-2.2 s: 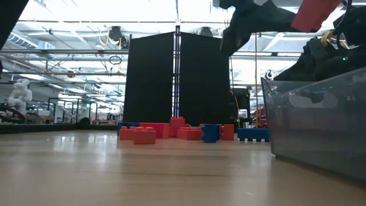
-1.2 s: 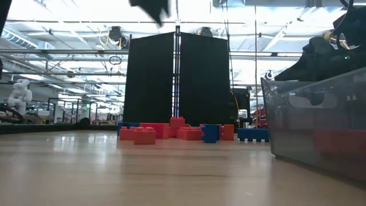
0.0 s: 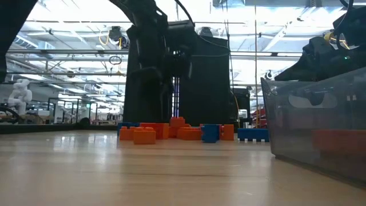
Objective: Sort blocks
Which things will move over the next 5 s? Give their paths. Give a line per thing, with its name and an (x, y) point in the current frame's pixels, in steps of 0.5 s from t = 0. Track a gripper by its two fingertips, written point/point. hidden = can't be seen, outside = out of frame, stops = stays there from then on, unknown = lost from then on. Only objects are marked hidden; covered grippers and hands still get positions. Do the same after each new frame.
red toy brick: (178, 126) (169, 121) (186, 71) hidden hidden hidden hidden hidden hidden hidden hidden
red toy brick: (131, 133) (126, 133) stops
red toy brick: (145, 136) (145, 136) (145, 136) (145, 136) (145, 136) (145, 136) (145, 136) (145, 136) (145, 136) (142, 130) (140, 124)
robot's left gripper: (171, 114)/(166, 114) (167, 127)/(164, 127) (191, 74)/(192, 70) outside outside outside outside (181, 23)/(184, 9) (159, 83)/(138, 84) (177, 101)/(151, 103) (174, 118)/(145, 120)
robot's right gripper: (276, 79)/(278, 90) (276, 79)/(278, 90) (276, 79)/(278, 90) (276, 79)/(278, 91) (276, 81)/(278, 92) (276, 87)/(279, 98) (277, 81)/(277, 94) (278, 81)/(278, 94) (280, 87)/(280, 99) (281, 90)/(282, 101) (281, 90)/(282, 101)

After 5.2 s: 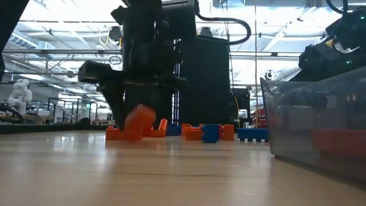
red toy brick: (139, 122) (133, 135) (128, 136) (128, 136) (129, 136) hidden hidden hidden hidden hidden hidden
robot's left gripper: (164, 118)/(134, 117) (172, 105)/(144, 105) (151, 106)/(121, 99) (145, 131)/(115, 130) (164, 115)/(156, 115) outside outside outside outside (167, 31)/(175, 23) (134, 101)/(141, 103)

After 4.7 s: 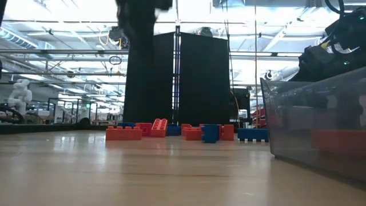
red toy brick: (124, 133) (124, 133) (136, 123) (184, 80) hidden hidden (335, 93) (332, 141) stops
robot's left gripper: (151, 58)/(159, 56) (138, 110)/(145, 111) (127, 131)/(132, 131) (220, 33)/(225, 24) outside outside (334, 13)/outside outside outside outside outside
robot's right gripper: (279, 91)/(281, 102) (279, 92)/(281, 102) (279, 93)/(281, 102) (279, 93)/(281, 102) (279, 93)/(281, 103) (278, 85)/(279, 97) (291, 52)/(288, 62) (334, 45)/(325, 61) (338, 69)/(337, 70) (336, 85)/(336, 85) (353, 106)/(353, 106)

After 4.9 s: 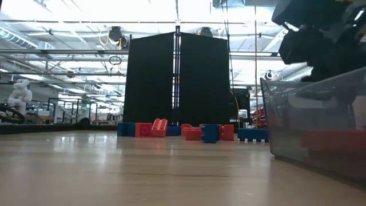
robot's left gripper: outside outside outside outside outside outside outside (181, 18)/(197, 5) (201, 84)/(223, 80) (199, 109)/(224, 106) (208, 116)/(237, 108)
robot's right gripper: (348, 99)/(348, 99) (361, 130)/(361, 130) (265, 92)/(265, 92) (327, 89)/(327, 89) (331, 116)/(331, 116) (346, 136)/(346, 136) (240, 102)/(240, 102) (242, 19)/(242, 19) outside outside outside

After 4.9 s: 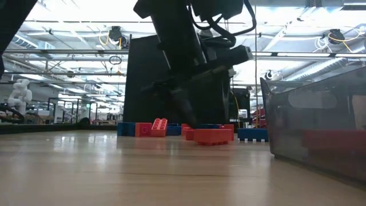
red toy brick: (213, 137) (212, 137) (213, 122) (218, 101) hidden (335, 26) (331, 55) (325, 105) (320, 144) stops
robot's left gripper: (205, 117)/(234, 109) (207, 123)/(235, 116) (211, 130)/(223, 128) (229, 31)/(239, 23) outside outside (349, 33)/outside (296, 5)/outside (254, 65)/(260, 56) (258, 106)/(261, 105) (253, 128)/(253, 129)

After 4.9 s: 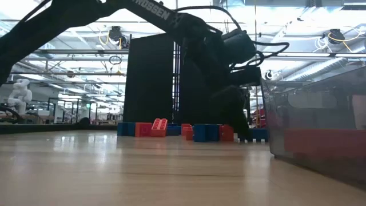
long blue toy brick: (253, 135) (252, 118) hidden hidden hidden hidden hidden hidden hidden hidden hidden
robot's left gripper: (254, 125)/(254, 127) (256, 106)/(259, 105) outside outside outside outside outside outside outside (227, 0)/outside outside

